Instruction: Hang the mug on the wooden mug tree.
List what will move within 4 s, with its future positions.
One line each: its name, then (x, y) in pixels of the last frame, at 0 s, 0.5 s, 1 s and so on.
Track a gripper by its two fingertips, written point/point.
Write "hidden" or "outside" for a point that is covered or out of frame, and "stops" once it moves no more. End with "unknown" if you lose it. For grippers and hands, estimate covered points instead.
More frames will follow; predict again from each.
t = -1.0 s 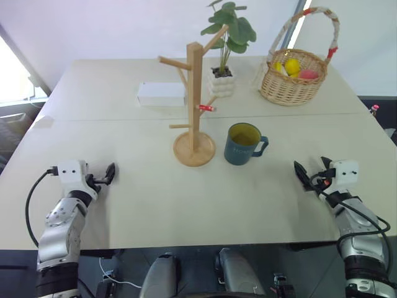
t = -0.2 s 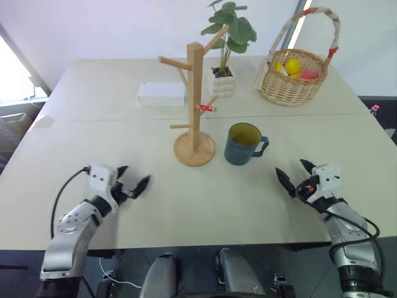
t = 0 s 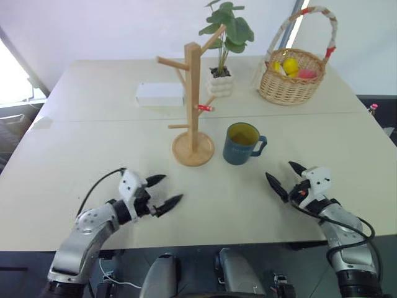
blue mug with yellow interior: (244, 144) (244, 144) (244, 144) (246, 149) (216, 162) (205, 142) (196, 131) (192, 129) (193, 130)
left gripper: (166, 175)/(184, 194) (192, 176)/(207, 202) (193, 176)/(208, 202) (193, 173)/(208, 199) (172, 166)/(187, 188) (162, 155)/(179, 175) (157, 148)/(175, 167) (148, 146)/(167, 162) (131, 149)/(153, 158)
right gripper: (265, 172)/(288, 161) (255, 151)/(279, 141) (254, 150)/(275, 142) (259, 148)/(263, 145) (229, 142)/(231, 138) (216, 122)/(217, 117) (205, 112)/(207, 107) (211, 119)/(217, 111) (241, 139)/(258, 128)

